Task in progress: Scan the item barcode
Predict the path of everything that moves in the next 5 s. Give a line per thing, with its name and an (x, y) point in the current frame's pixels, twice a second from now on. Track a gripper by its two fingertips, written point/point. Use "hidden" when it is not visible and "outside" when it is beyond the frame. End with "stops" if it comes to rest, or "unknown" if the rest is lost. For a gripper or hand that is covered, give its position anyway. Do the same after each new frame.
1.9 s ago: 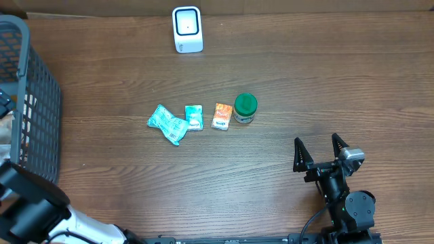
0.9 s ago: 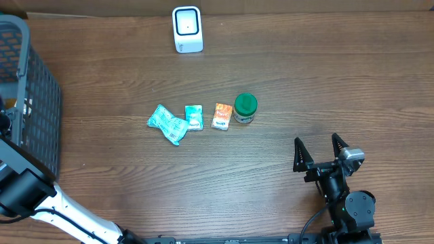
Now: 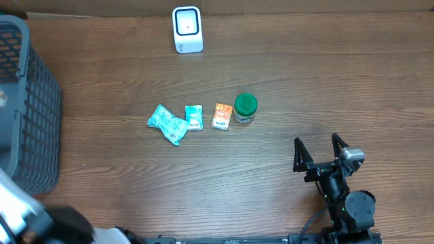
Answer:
brown and cream snack pouch: (1, 98) (62, 71) (126, 106) (126, 111) (126, 115) stops
robot's left gripper: outside (76, 63)/(84, 60) (125, 101)/(132, 100) (132, 115)/(138, 113) (129, 109)/(147, 105) (95, 106)/(118, 99) (50, 113)/(74, 103) (34, 113)/(58, 103) (26, 115)/(50, 104) (52, 102)/(72, 94) (106, 89)/(129, 86)

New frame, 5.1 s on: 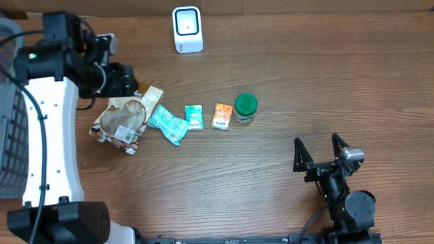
robot's left gripper: (111, 88)/(137, 86) (131, 84)/(166, 83) (135, 87)/(170, 82) (135, 87)/(170, 81) (135, 85)/(170, 80) (135, 80)/(170, 75) (115, 76)/(153, 74) (90, 79)/(129, 73) (89, 79)/(128, 74) stops
robot's right gripper: (299, 140)/(332, 135) (301, 139)/(335, 135) (296, 143)/(329, 137) (298, 127)/(334, 118) (289, 96)/(324, 89) (267, 87)/(299, 76) (254, 77)/(285, 64) (228, 103)/(253, 84) (230, 108)/(254, 87) stops

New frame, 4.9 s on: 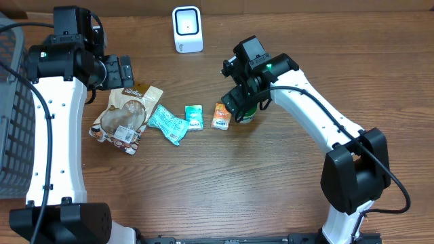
jar with green lid: (245, 108) (245, 108) (246, 108) (246, 108) (217, 83) (227, 52) (217, 40) (194, 12) hidden (186, 6) (192, 9)
robot's right gripper: (231, 110)/(254, 90) (234, 109)/(254, 94) (241, 112)/(257, 101) (242, 111)/(257, 102) (218, 82)/(232, 77) (239, 50)/(243, 53) (229, 52)/(241, 49) (188, 12)/outside (187, 18)/(194, 1) (189, 15)/outside (188, 29)/(192, 11)

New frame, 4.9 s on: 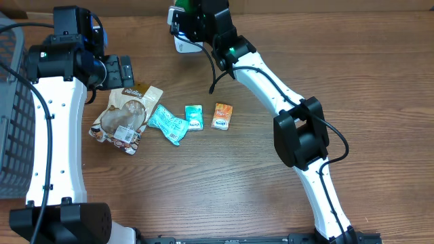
jar with green lid: (186, 7) (214, 16) (266, 55) (288, 79) (299, 90) (303, 92) stops
robot's right gripper: (188, 20)/(191, 2) (219, 31)/(229, 9) (271, 65)/(285, 51) (284, 83)/(299, 74) (294, 86)/(311, 82) (298, 91)/(314, 87) (292, 99)/(320, 93) (276, 72)/(308, 71) (247, 87)/(266, 87) (218, 96)/(224, 96) (211, 121)/(213, 121)

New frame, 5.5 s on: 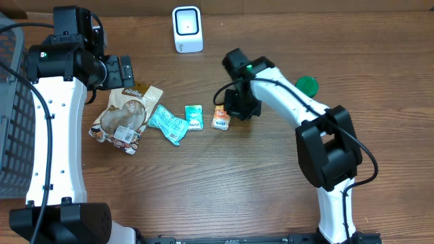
orange tissue pack: (222, 117) (222, 117) (221, 117) (223, 116) (226, 114) (228, 113) (231, 113) (237, 111) stops
robot's right gripper: (234, 116)/(238, 117) (228, 98)/(231, 99) (205, 112)/(208, 113) (220, 120)/(224, 120) (240, 110)/(245, 110) (211, 99)/(216, 99) (216, 117)/(219, 118) (228, 118)/(233, 118) (252, 85)/(259, 86) (254, 102)/(259, 102) (254, 109)/(259, 110)

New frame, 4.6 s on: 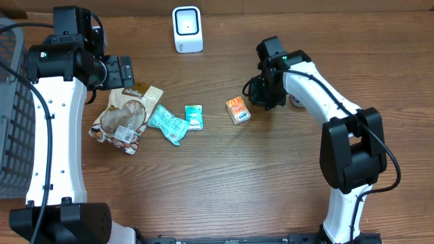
orange tissue pack: (238, 110) (238, 110) (238, 110) (238, 110) (238, 109) (241, 96) (241, 91) (242, 91) (242, 92) (239, 98) (237, 105)
robot's right gripper: (254, 103)/(259, 104) (252, 110)/(257, 110) (246, 112)/(250, 113) (222, 104)/(225, 104) (218, 126)/(221, 125) (249, 109)/(251, 110) (242, 85)/(244, 85) (236, 74)/(246, 74) (242, 77)/(253, 77) (234, 96)/(245, 96) (229, 95)/(243, 94)

